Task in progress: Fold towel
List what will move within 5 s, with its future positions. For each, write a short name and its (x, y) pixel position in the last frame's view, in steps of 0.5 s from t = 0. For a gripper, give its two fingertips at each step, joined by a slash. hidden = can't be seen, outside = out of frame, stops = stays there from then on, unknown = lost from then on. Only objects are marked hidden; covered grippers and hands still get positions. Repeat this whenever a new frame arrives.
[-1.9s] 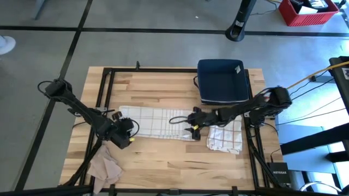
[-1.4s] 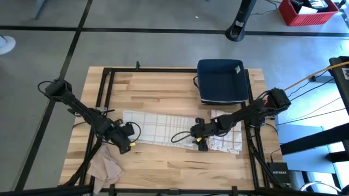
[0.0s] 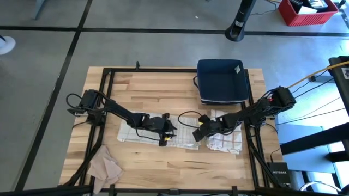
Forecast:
robot's left gripper: (177, 130)/(176, 136) (177, 131)/(176, 136) (177, 131)/(176, 136) (178, 130)/(178, 135) (159, 128)/(159, 134) (169, 130)/(169, 136) (153, 129)/(154, 134) (151, 132)/(152, 137) (152, 131)/(153, 136) (143, 133)/(144, 137) (144, 132)/(145, 137)
robot's right gripper: (194, 135)/(199, 133) (190, 133)/(195, 130) (191, 130)/(191, 130) (178, 125)/(179, 125) (179, 124)/(179, 124) (168, 123)/(168, 122) (166, 124)/(167, 123) (165, 124)/(165, 123) (156, 125)/(156, 125) (152, 127)/(152, 126) (151, 126)/(152, 126)

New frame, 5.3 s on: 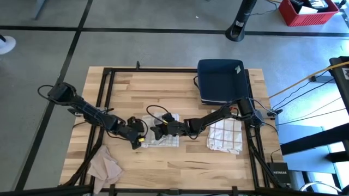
white checked towel: (160, 131) (158, 132) (158, 132) (159, 132) (159, 132) (167, 136) (167, 136) (167, 136) (168, 140) (182, 150) (212, 149)
robot's left gripper: (144, 133)/(145, 138) (133, 139)/(133, 144) (145, 122)/(147, 126) (140, 123)/(143, 127) (144, 119)/(146, 123) (147, 135)/(149, 139) (148, 129)/(150, 133) stops
robot's right gripper: (150, 127)/(153, 126) (147, 129)/(150, 126) (155, 141)/(156, 134) (166, 137)/(166, 131) (162, 136)/(163, 129) (172, 135)/(171, 128) (176, 121)/(179, 113) (173, 128)/(176, 121) (172, 128)/(172, 127) (183, 141)/(183, 140) (213, 144)/(213, 143)

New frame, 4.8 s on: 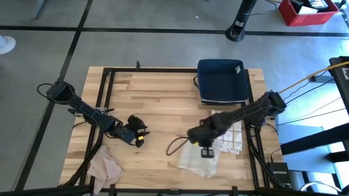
white checked towel: (200, 155) (225, 141) (227, 136) (226, 132) stops
pink towel: (104, 168) (104, 168) (104, 168) (104, 168) (104, 168) (104, 168) (104, 168) (104, 168) (104, 169) (105, 169) (116, 156)
robot's left gripper: (148, 128)/(150, 133) (148, 128)/(150, 133) (148, 128)/(150, 133) (148, 128)/(150, 133) (148, 128)/(150, 133) (154, 132)/(155, 138) (124, 146)/(126, 151) (111, 159)/(112, 165) (110, 161)/(110, 167) (113, 163)/(113, 164) (141, 134)/(141, 134)
robot's right gripper: (201, 145)/(201, 144) (225, 135)/(225, 134) (229, 122)/(229, 121) (228, 118)/(227, 115) (221, 123)/(223, 114) (170, 136)/(170, 126) (170, 146)/(169, 137) (169, 149)/(168, 140) (169, 149)/(168, 140) (170, 149)/(169, 140) (175, 137)/(175, 127)

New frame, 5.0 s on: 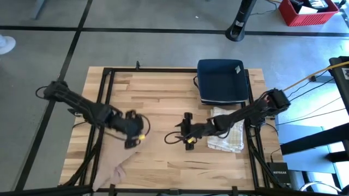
pink towel: (116, 156) (134, 149) (141, 147) (150, 142) (155, 141) (155, 141) (154, 143) (154, 144) (154, 140) stops
robot's left gripper: (141, 134)/(141, 134) (155, 118)/(155, 118) (156, 118)/(156, 118) (147, 113)/(147, 119) (150, 123)/(151, 128) (160, 115)/(162, 119) (169, 120)/(170, 124) (175, 125)/(175, 126) (153, 110)/(153, 110) (154, 127)/(154, 128) (156, 148)/(156, 148)
robot's right gripper: (175, 137)/(175, 127) (167, 130)/(166, 120) (164, 123)/(164, 121) (170, 115)/(170, 115) (171, 124)/(171, 124) (172, 133)/(172, 133) (172, 134)/(172, 133) (173, 132)/(173, 131) (180, 122)/(180, 122) (191, 131)/(191, 131) (192, 133)/(192, 133)

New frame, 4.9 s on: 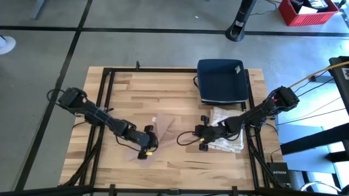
pink towel: (153, 140) (153, 140) (153, 140) (153, 140) (153, 140) (153, 140) (153, 139) (164, 116) (161, 89) (159, 78) (160, 70)
robot's left gripper: (156, 148)/(156, 148) (157, 130)/(155, 135) (158, 109)/(156, 112) (160, 112)/(158, 115) (161, 114)/(158, 117) (163, 118)/(160, 121) (162, 112)/(162, 112) (144, 95)/(144, 95) (120, 68)/(120, 68) (120, 64)/(120, 64) (115, 48)/(115, 48)
robot's right gripper: (192, 133)/(192, 133) (191, 131)/(191, 131) (190, 130)/(190, 130) (190, 130)/(190, 130) (190, 130)/(190, 130) (190, 130)/(190, 130) (190, 130)/(190, 130) (195, 103)/(195, 103) (204, 70)/(205, 69) (205, 66)/(205, 66) (200, 51)/(200, 51)

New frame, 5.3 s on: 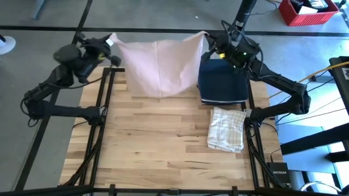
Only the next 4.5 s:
pink towel: (160, 65) (161, 86) (162, 106) (162, 125) (162, 132) (160, 130) (158, 128) (156, 127) (153, 127) (153, 126)
robot's left gripper: (113, 35)/(113, 35) (119, 73)/(119, 73) (128, 109)/(128, 109) (135, 145)/(135, 145) (133, 161)/(133, 161) (128, 129)/(128, 129) (121, 124)/(121, 124) (116, 124)/(116, 124) (111, 121)/(111, 121) (112, 117)/(112, 117)
robot's right gripper: (203, 32)/(203, 32) (199, 71)/(199, 70) (199, 117)/(199, 117) (203, 143)/(203, 143) (200, 146)/(200, 146) (190, 114)/(190, 114) (189, 104)/(189, 104) (188, 108)/(188, 108) (186, 105)/(187, 104) (188, 102)/(188, 102)

